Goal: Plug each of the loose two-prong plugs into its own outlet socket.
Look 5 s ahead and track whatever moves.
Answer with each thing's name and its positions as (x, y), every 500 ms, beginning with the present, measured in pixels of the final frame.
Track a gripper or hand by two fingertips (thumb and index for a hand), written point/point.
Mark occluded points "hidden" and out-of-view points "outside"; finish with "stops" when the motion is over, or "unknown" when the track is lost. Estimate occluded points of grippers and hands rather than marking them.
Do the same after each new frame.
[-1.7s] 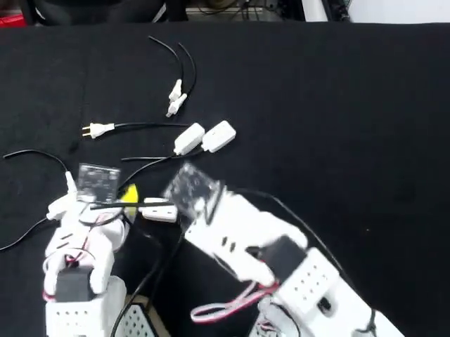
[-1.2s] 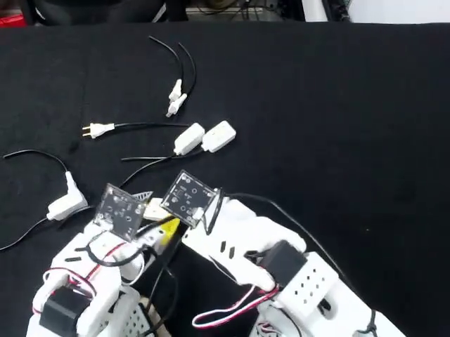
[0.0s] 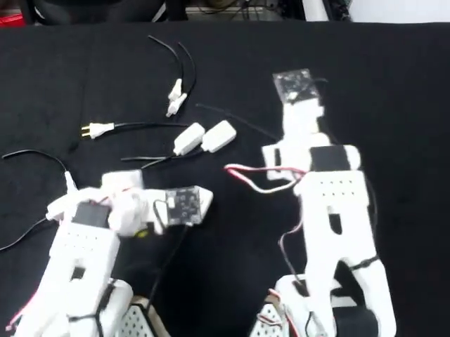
white outlet socket with black cord: (159, 210) (158, 210) (158, 210) (159, 214) (159, 217) (159, 217) (159, 217) (161, 217) (163, 217) (160, 222) (160, 221)
white two-prong plug with black cord: (291, 146) (295, 147) (297, 147) (287, 148) (256, 153) (213, 173) (177, 191) (175, 197) (172, 204) (168, 209) (164, 209)
left gripper: (143, 234)/(141, 188) (151, 226)/(148, 192) (159, 220)/(153, 196) (163, 213)/(144, 198) (153, 200)/(126, 194) (122, 205)/(91, 201) (100, 209)/(63, 207) (110, 209)/(69, 209) (118, 209)/(74, 211) (118, 209)/(74, 211) (143, 219)/(106, 213)
right gripper: (285, 148)/(297, 145) (289, 149)/(300, 146) (292, 150)/(303, 147) (281, 150)/(292, 147) (251, 156)/(262, 151) (208, 177)/(218, 170) (172, 194)/(182, 187) (170, 200)/(179, 193) (168, 208)/(177, 199) (162, 214)/(180, 201) (204, 200)/(224, 188)

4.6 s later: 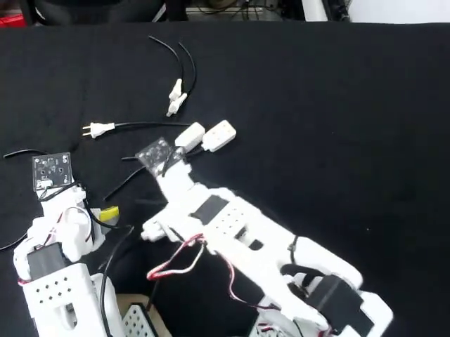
white outlet socket with black cord: (159, 223) (160, 221) (159, 221) (154, 221) hidden hidden (70, 152) stops
white outlet socket with black cord: (189, 138) (189, 138) (189, 138) (189, 138) (189, 138) (189, 138) (189, 138) (189, 138) (188, 137) (173, 141) (160, 172)
white socket and plug pair: hidden hidden (67, 201) (67, 201) hidden hidden (66, 201) (63, 201) (62, 201) (59, 203) (57, 204)
white two-prong plug with black cord: (167, 210) (164, 208) (157, 204) (136, 183) (98, 143) (77, 139) (64, 137) stops
left gripper: (118, 209)/(74, 211) (149, 221)/(114, 214) (172, 233)/(147, 217) (156, 224)/(139, 206) (111, 184)/(96, 168) (92, 171)/(76, 153) (108, 155)/(84, 139) (180, 149)/(153, 133) (195, 145)/(177, 130) (182, 145)/(166, 132) (164, 179)/(153, 162)
right gripper: (161, 216)/(180, 201) (214, 196)/(235, 185) (258, 180)/(281, 172) (260, 179)/(283, 172) (260, 181)/(283, 174) (260, 182)/(283, 175) (274, 185)/(297, 180) (300, 188)/(323, 187) stops

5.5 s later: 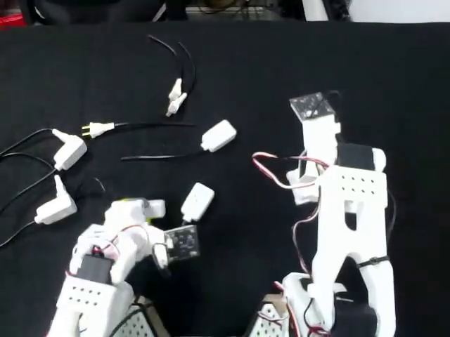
white outlet socket with black cord: (148, 209) (152, 215) (156, 222) stops
left gripper: (146, 220)/(141, 199) (123, 206)/(107, 193) (99, 191)/(73, 188) (96, 178)/(62, 180) (105, 166)/(68, 170) (129, 139)/(92, 141) (164, 104)/(136, 101) (180, 95)/(158, 92) (185, 98)/(164, 94) (178, 105)/(163, 101) (171, 112)/(162, 107)
right gripper: (302, 184)/(326, 183) (275, 179)/(297, 174) (248, 174)/(268, 165) (248, 154)/(269, 145) (267, 123)/(289, 120) (284, 113)/(307, 114) (293, 126)/(316, 127) (293, 126)/(316, 128) (293, 127)/(316, 128) (294, 129)/(317, 130) (295, 131)/(317, 132)
human hand: outside outside outside outside outside outside outside (139, 330)/(122, 316) (154, 324)/(136, 305) outside outside

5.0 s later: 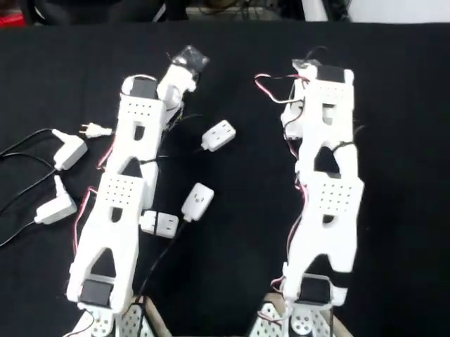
white two-prong plug with black cord: hidden hidden (192, 165) (213, 178) (227, 186) (227, 186) (227, 186) (226, 184) (208, 178) (195, 176) (211, 173)
white two-prong plug with black cord: hidden hidden (195, 193) (221, 204) (238, 211) (238, 211) (238, 211) (238, 211) hidden hidden hidden
white two-prong plug with black cord: (96, 131) (90, 136) stops
left gripper: (171, 112)/(162, 107) (165, 128)/(157, 123) (186, 159)/(177, 156) (225, 177)/(198, 176) (187, 189)/(139, 184) (140, 227)/(101, 214) (135, 248)/(106, 230) (136, 248)/(107, 229) (135, 229)/(100, 218) (129, 208)/(89, 205) (132, 227)/(99, 201)
right gripper: (295, 131)/(317, 132) (295, 131)/(317, 132) (303, 132)/(325, 135) (307, 144)/(329, 147) (278, 169)/(300, 167) (236, 186)/(256, 177) (221, 189)/(236, 181) (221, 186)/(232, 180) (203, 179)/(213, 173) (188, 175)/(199, 167) (202, 170)/(216, 163)

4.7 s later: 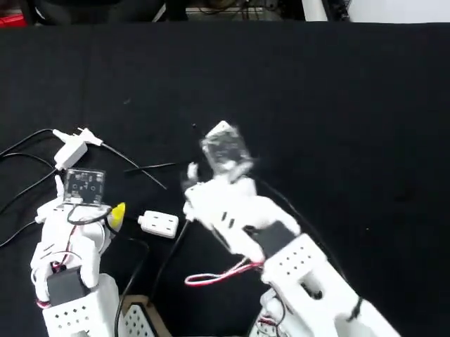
white outlet socket with black cord: (158, 224) (158, 224) (161, 224) (167, 225) (168, 226) stops
white two-prong plug with black cord: (193, 176) (222, 171) (309, 154) (254, 123) (244, 123) (234, 123) (229, 123) (227, 122) (224, 122) (223, 119) (222, 126)
left gripper: (124, 203)/(86, 201) (138, 243)/(108, 201) (137, 234)/(127, 178) (149, 232)/(131, 185) (149, 234)/(128, 190) (150, 237)/(125, 196) (150, 238)/(124, 198) (150, 238)/(124, 198) (150, 238)/(124, 198) (150, 238)/(124, 198) (151, 230)/(119, 197)
right gripper: (185, 174)/(198, 166) (213, 167)/(227, 161) (306, 148)/(319, 151) (247, 119)/(260, 116) (237, 120)/(250, 116) (227, 120)/(239, 115) (221, 120)/(233, 115) (219, 120)/(231, 115) (216, 121)/(228, 115) stops

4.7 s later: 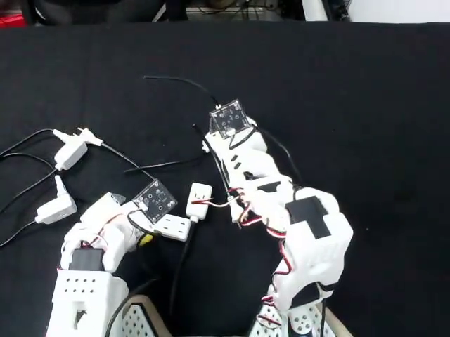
white outlet socket with black cord: (171, 227) (171, 222) (170, 217) stops
white two-prong plug with black cord: (223, 119) (222, 131) (189, 177) (183, 184) (184, 182) (189, 177) (211, 158) (228, 134) (227, 130) (226, 127) (225, 126)
left gripper: (150, 238)/(124, 198) (151, 225)/(116, 197) (155, 174)/(103, 163) (171, 176)/(117, 162) (190, 191)/(138, 169) (191, 195)/(141, 174) (138, 170)/(84, 172) (139, 202)/(94, 194) (140, 213)/(100, 202) (142, 222)/(104, 208) (142, 222)/(105, 208)
right gripper: (215, 118)/(227, 112) (212, 124)/(225, 118) (175, 172)/(185, 162) (169, 181)/(178, 170) (171, 179)/(179, 170) (177, 174)/(186, 166) (201, 156)/(213, 148) (223, 136)/(233, 130) (222, 132)/(233, 126) (221, 129)/(232, 123) (220, 128)/(230, 122)

